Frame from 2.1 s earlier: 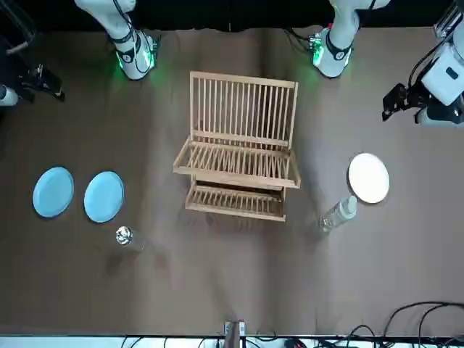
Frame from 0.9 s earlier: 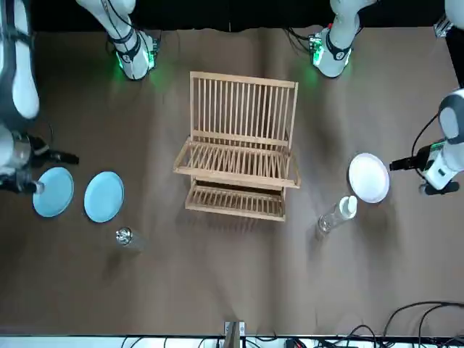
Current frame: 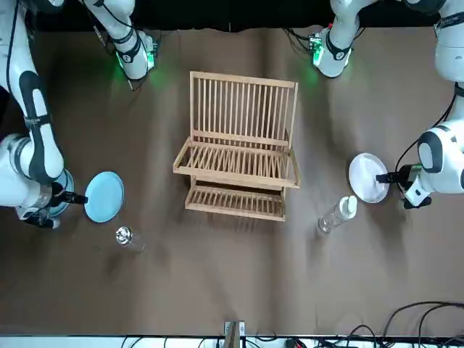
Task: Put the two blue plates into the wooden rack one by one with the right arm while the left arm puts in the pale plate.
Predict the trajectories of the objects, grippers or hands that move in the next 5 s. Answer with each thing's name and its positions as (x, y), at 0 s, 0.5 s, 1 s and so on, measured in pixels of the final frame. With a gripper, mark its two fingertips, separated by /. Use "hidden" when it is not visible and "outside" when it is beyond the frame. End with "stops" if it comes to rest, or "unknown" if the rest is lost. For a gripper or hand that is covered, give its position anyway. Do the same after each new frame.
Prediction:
blue plate: (104, 196) (104, 196) (104, 196) (109, 187) (106, 155) (116, 115) (140, 91) (170, 92) (194, 99) (206, 104) (206, 107)
pale pink plate: (368, 178) (368, 178) (368, 178) (371, 147) (353, 115) (316, 100) (289, 106) (280, 114) (274, 117) (273, 121) (273, 121)
left gripper: (86, 199)/(87, 201) (91, 192)/(89, 194) (94, 191)/(91, 193) (95, 184)/(92, 186) (89, 156)/(87, 159) (96, 116)/(95, 120) (119, 88)/(118, 94) (149, 81)/(149, 88) (175, 84)/(175, 89) (190, 86)/(189, 92) (193, 87)/(192, 92)
right gripper: (376, 178)/(378, 180) (379, 177)/(382, 178) (383, 173)/(385, 175) (388, 142)/(390, 144) (372, 111)/(374, 114) (336, 96)/(338, 100) (309, 99)/(311, 104) (299, 106)/(301, 111) (292, 110)/(297, 111) (292, 120)/(300, 114) (313, 141)/(314, 138)

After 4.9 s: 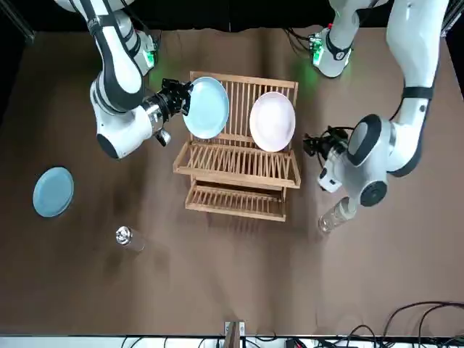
blue plate: (53, 192) (53, 192) (53, 192) (53, 192) (53, 192) (53, 192) (53, 192) (53, 192) (55, 191) (68, 170) (74, 113)
left gripper: (193, 87)/(191, 92) (194, 86)/(192, 91) (201, 84)/(195, 77) (173, 99)/(163, 89) (123, 129)/(116, 124) (70, 163)/(67, 163) (43, 180)/(43, 182) (44, 183)/(43, 184) (44, 185)/(42, 186) (52, 167)/(50, 169) (54, 112)/(53, 116)
right gripper: (303, 141)/(305, 136) (339, 141)/(340, 144) (358, 139)/(359, 142) (367, 140)/(368, 143) (376, 135)/(377, 138) (384, 127)/(385, 131) stops

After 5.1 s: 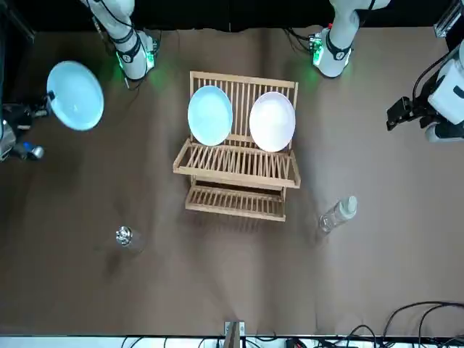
blue plate: (75, 96) (121, 91) (166, 87) (197, 93) (208, 99) (210, 103) (207, 109) (205, 115) stops
left gripper: (54, 95)/(53, 99) (99, 85)/(99, 90) (144, 74)/(144, 80) (177, 76)/(177, 82) (190, 81)/(189, 85) (194, 82)/(192, 84) (195, 84)/(193, 81) (198, 83)/(194, 78) (197, 86)/(192, 80) (172, 111)/(168, 110) (128, 133)/(127, 137)

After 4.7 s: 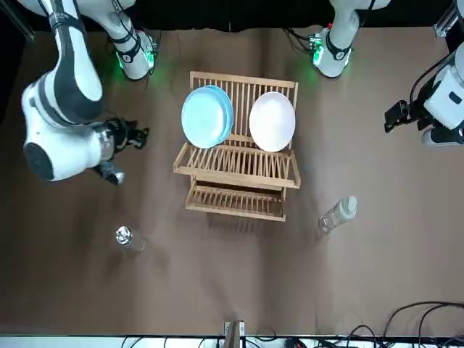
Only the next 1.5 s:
left gripper: (149, 130)/(146, 136) (110, 135)/(110, 138) (102, 125)/(102, 129) (96, 133)/(95, 137)

